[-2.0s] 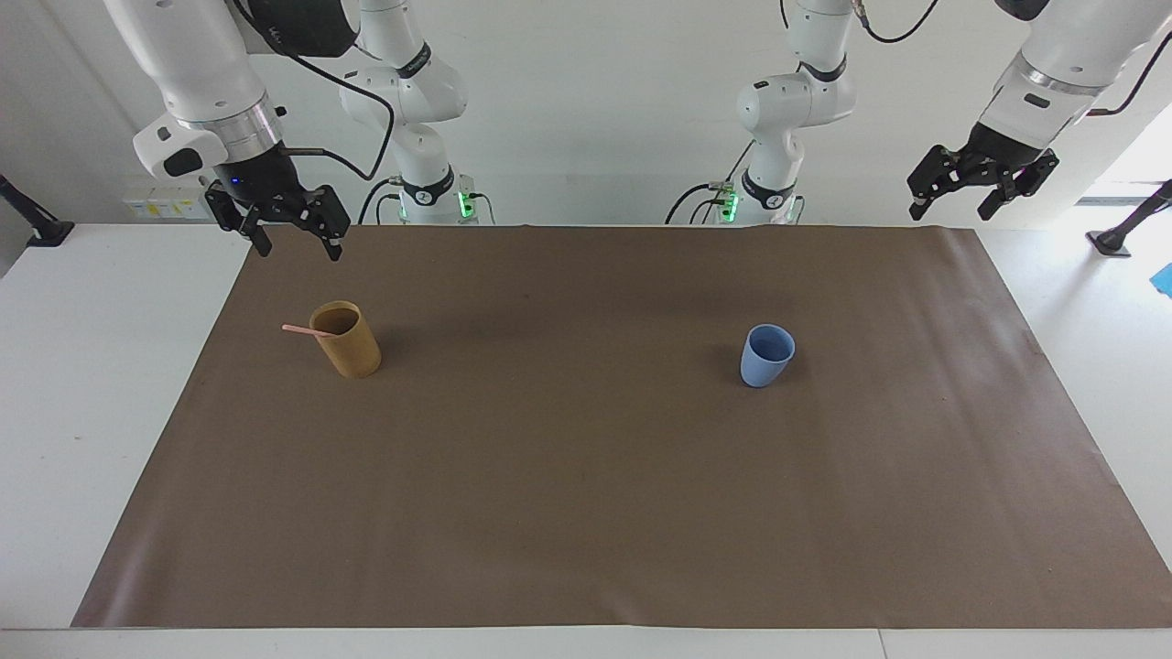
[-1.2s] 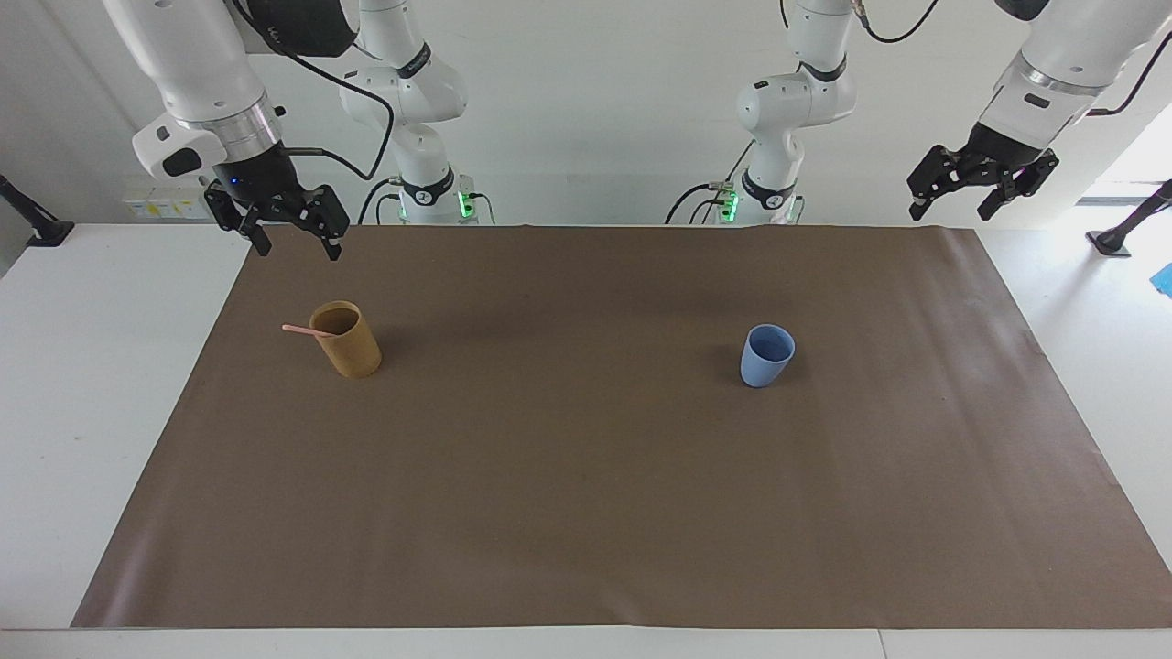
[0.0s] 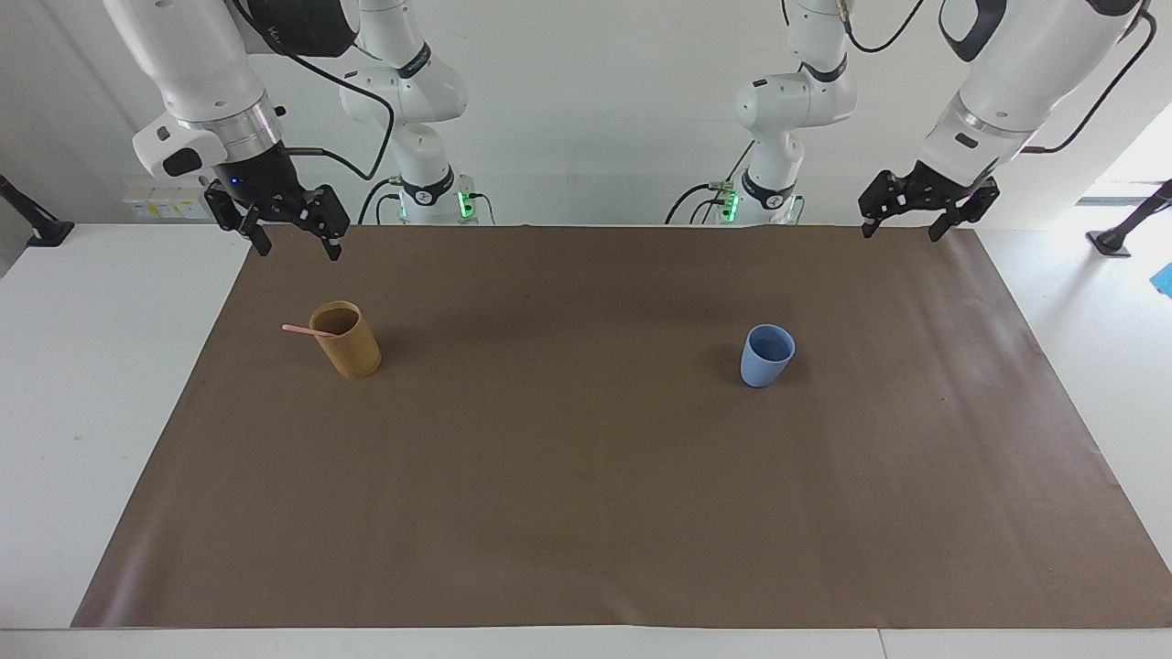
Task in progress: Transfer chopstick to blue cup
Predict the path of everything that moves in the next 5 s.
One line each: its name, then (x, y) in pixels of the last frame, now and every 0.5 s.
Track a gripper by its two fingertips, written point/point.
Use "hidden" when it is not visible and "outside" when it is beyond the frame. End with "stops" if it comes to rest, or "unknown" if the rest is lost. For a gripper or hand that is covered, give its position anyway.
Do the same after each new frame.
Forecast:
blue cup: (767, 355) (767, 355) (767, 355) (767, 355) (755, 355) (712, 337) (613, 328) (592, 335) (582, 348) (590, 348) (580, 344)
pink chopstick: (322, 333) (322, 333) (322, 333) (322, 333) (322, 333) (322, 333) (322, 333) (322, 333) (326, 333) (319, 311) (289, 295)
robot's left gripper: (869, 234)/(931, 237) (822, 295)/(875, 293) (776, 343)/(824, 340) (771, 357)/(801, 355) (775, 357)/(777, 357) (732, 336)/(735, 336) (635, 327)/(638, 327) (611, 337)/(613, 337) (600, 348)/(602, 348) (605, 353)/(640, 353) (678, 322)/(735, 316)
robot's right gripper: (268, 251)/(334, 255) (267, 251)/(333, 255) (267, 251)/(333, 255) (267, 251)/(332, 255) (248, 260)/(313, 266) (239, 306)/(302, 312) (262, 326)/(320, 330) (272, 331)/(308, 333) (302, 336)/(307, 336) (278, 304)/(284, 305) (243, 276)/(248, 277)

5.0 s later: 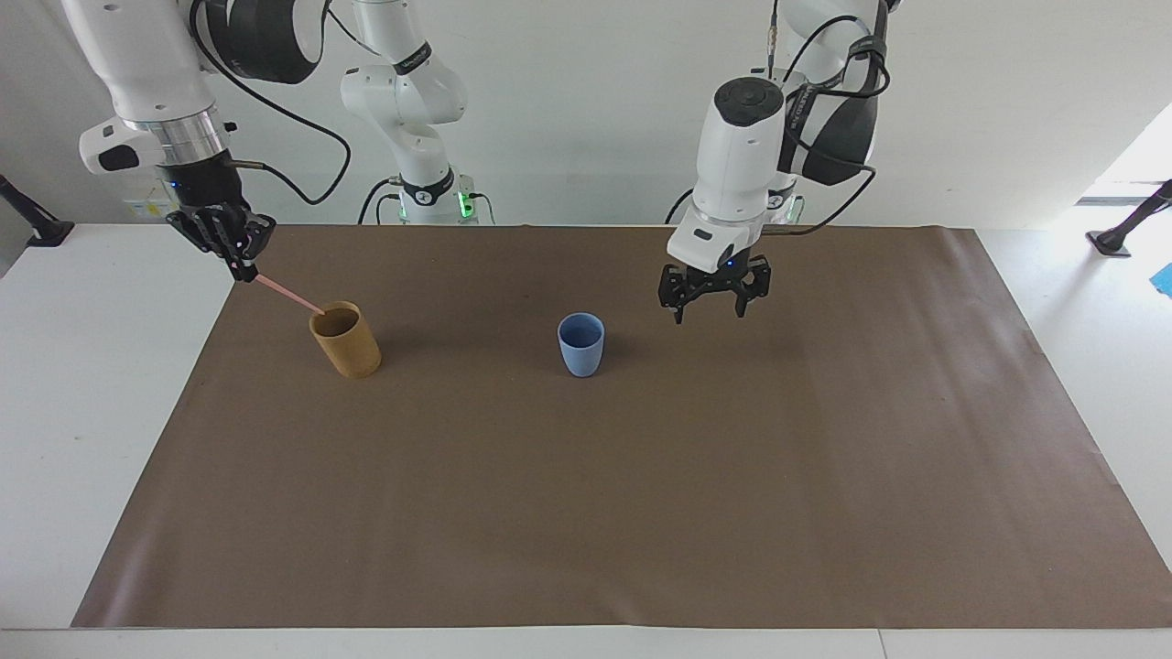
pink chopstick: (289, 295) (385, 284) (466, 281) (516, 291) (540, 309) (553, 325) (561, 329) (565, 340) stops
robot's left gripper: (678, 322)/(735, 316) (745, 312)/(803, 304) (841, 306)/(903, 304) (885, 270)/(952, 272) (905, 229)/(974, 231) (919, 228)/(986, 230) stops
robot's right gripper: (243, 276)/(248, 277) (338, 264)/(342, 266) (421, 257)/(424, 259) (480, 269)/(484, 271) (502, 289)/(506, 291) (517, 309)/(521, 311) (534, 312)/(538, 314) (516, 306)/(545, 317) (436, 293)/(483, 310) (340, 272)/(403, 278) (323, 266)/(388, 271)

